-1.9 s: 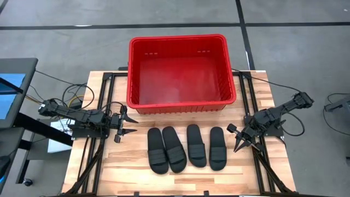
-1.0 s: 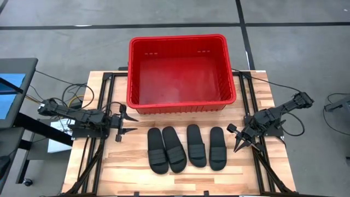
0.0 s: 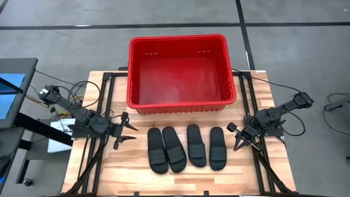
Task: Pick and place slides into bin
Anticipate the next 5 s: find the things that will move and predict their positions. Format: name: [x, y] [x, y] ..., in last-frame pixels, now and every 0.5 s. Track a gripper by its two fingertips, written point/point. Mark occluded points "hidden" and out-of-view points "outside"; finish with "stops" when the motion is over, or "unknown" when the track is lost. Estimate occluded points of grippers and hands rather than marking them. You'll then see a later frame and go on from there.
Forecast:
robot's left gripper: [139, 131]/[137, 138] [144, 129]/[143, 136] [155, 146]/[152, 154] [151, 152]/[148, 160] [150, 154]/[147, 161] [158, 171]/[155, 178] [162, 169]/[160, 177] [162, 171]/[160, 178] [161, 168]/[160, 175] [162, 171]/[161, 172] [154, 181]/[154, 181]

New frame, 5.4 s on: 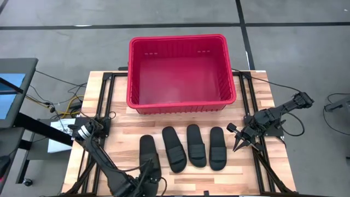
black slide sandal: [150, 160] [156, 142] [161, 101] [157, 75] [155, 67] [153, 71] [152, 75] [151, 78] [150, 79] stops
robot's left gripper: [153, 182]/[153, 182] [155, 168]/[155, 169] [162, 130]/[162, 130] [153, 91]/[153, 91] [154, 80]/[154, 80] [153, 81]/[153, 81] [152, 86]/[152, 86] [152, 90]/[152, 90] [152, 90]/[152, 92] [152, 89]/[151, 93] [153, 83]/[152, 87]

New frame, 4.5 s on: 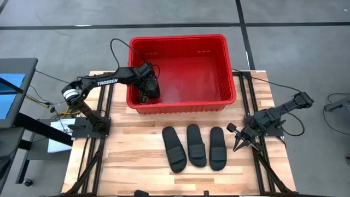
robot's left gripper: [152, 89]/[151, 93] [153, 83]/[152, 87] [154, 60]/[154, 65] [160, 72]/[162, 76] [167, 105]/[168, 110] [175, 146]/[176, 151] [179, 172]/[180, 178] [178, 171]/[179, 176] [178, 172]/[178, 177] [179, 169]/[179, 174] [179, 170]/[179, 171]

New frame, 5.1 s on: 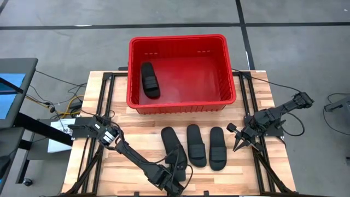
black slide sandal: [174, 150] [174, 150] [173, 153] [172, 156] [171, 160] [174, 163] [176, 154] [171, 116] [167, 85] [165, 76] [165, 76]
robot's left gripper: [179, 171]/[179, 171] [179, 173]/[179, 173] [177, 174]/[177, 174] [174, 176]/[174, 176] [173, 181]/[173, 181] [173, 186]/[173, 186] [171, 183]/[171, 183] [164, 144]/[164, 144] [170, 107]/[170, 107] [162, 89]/[162, 90] [159, 88]/[159, 88]

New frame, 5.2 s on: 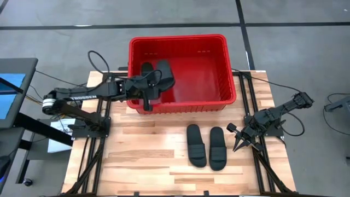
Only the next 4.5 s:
black slide sandal: [150, 80] [150, 80] [150, 77] [151, 74] stops

